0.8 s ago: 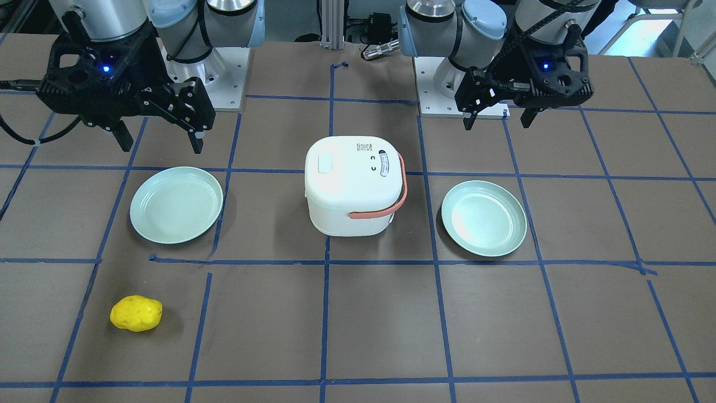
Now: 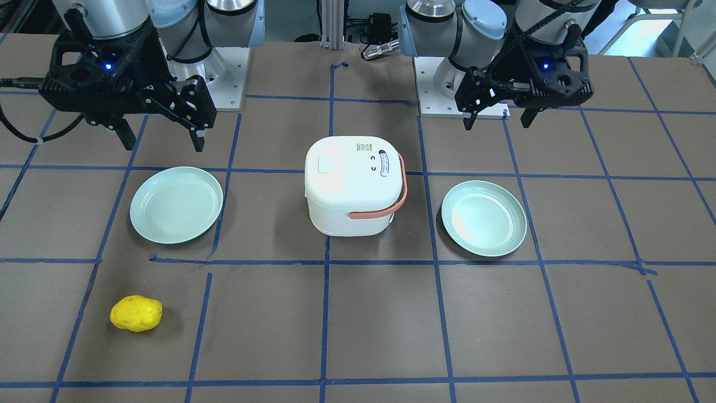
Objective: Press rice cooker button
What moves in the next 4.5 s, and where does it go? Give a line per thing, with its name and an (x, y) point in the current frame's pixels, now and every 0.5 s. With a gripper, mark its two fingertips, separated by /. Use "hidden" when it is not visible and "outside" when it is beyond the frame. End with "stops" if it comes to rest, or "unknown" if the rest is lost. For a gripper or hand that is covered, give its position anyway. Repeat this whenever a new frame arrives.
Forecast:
robot's right gripper: (198, 148)/(134, 146) (198, 149)/(147, 147) (190, 145)/(178, 145) (226, 141)/(226, 141) (292, 146)/(292, 146) (319, 162)/(319, 162) (320, 163)/(319, 163) (323, 161)/(304, 160) (279, 154)/(221, 154) (215, 151)/(151, 151)

